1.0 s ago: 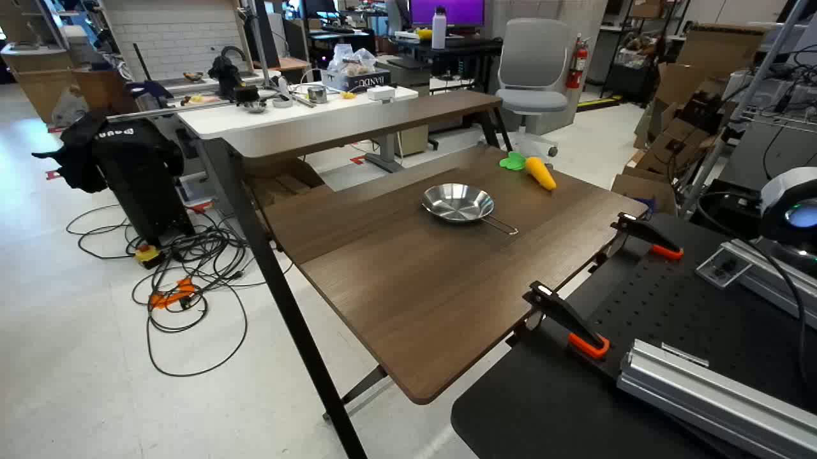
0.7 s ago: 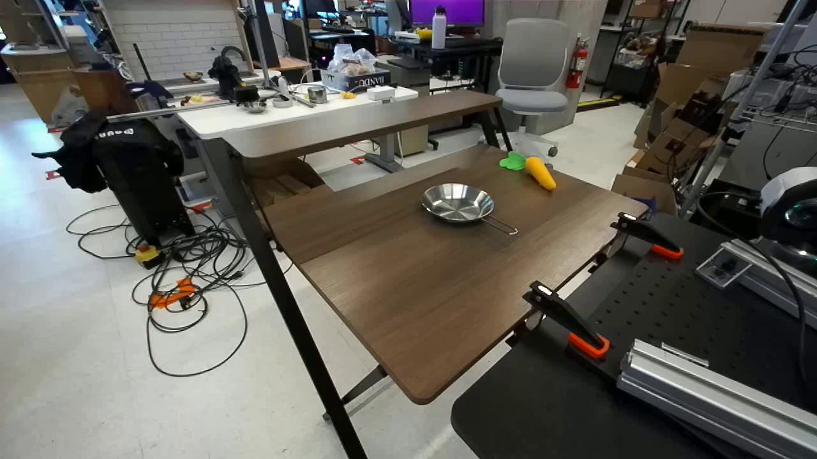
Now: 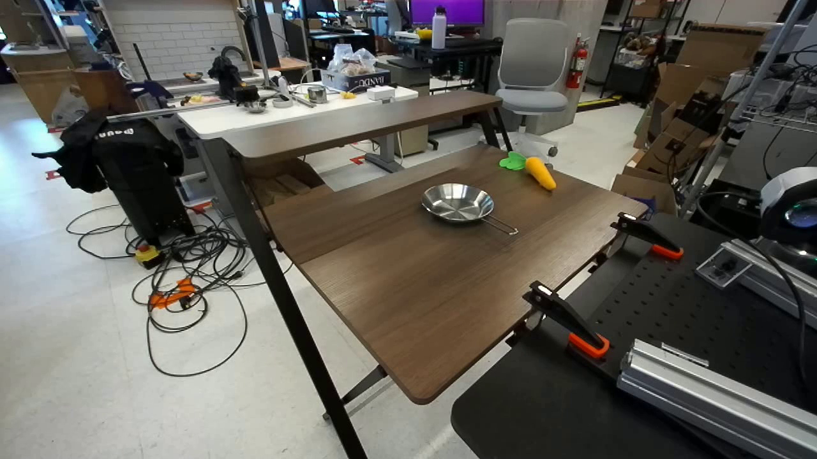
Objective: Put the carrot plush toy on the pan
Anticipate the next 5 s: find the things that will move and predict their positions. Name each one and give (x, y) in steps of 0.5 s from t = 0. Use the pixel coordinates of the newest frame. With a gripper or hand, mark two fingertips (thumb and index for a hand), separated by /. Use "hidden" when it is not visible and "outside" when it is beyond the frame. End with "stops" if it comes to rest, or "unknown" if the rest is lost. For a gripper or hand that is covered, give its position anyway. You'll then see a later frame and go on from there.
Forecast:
carrot plush toy: (531, 170) (531, 170) (531, 170) (531, 170) (531, 170) (531, 170) (531, 170) (531, 170) (529, 170) (521, 166) (500, 145)
white VR controller: hidden hidden (805, 48) (778, 68) (750, 80) (730, 98) (725, 108) (721, 116) (726, 115) (757, 86) (802, 51)
human hand: outside outside (811, 48)/(798, 66) (782, 62)/(763, 83) (755, 74)/(738, 94) (731, 92)/(718, 111) (725, 103)/(712, 121) (723, 111)/(709, 129) (730, 110)/(713, 127) (763, 81)/(739, 100) (808, 47)/(785, 66)
gripper: outside (661, 50)/(625, 54) (626, 93)/(588, 99) (602, 112)/(564, 117) (592, 120)/(555, 124) (577, 132)/(541, 136) (564, 149)/(530, 154) (561, 160)/(527, 165) (552, 172)/(529, 176) (537, 174)/(532, 176) (516, 152)/(513, 153)

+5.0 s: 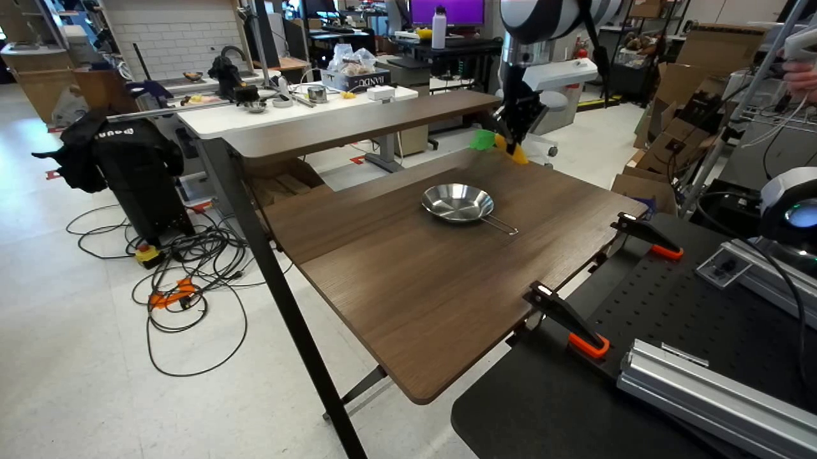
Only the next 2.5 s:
carrot plush toy: (500, 145) (481, 132) (465, 138) (460, 164) (462, 196) (461, 196)
white VR controller: (802, 51) (805, 51) (785, 65) (792, 62) hidden hidden
human hand: (808, 47)/(785, 66) (812, 48)/(789, 67) (797, 62)/(763, 85) (802, 60)/(771, 83) outside outside
gripper: (516, 152)/(513, 153) (496, 136)/(493, 137) (480, 144)/(477, 146) (479, 151)/(465, 157) stops

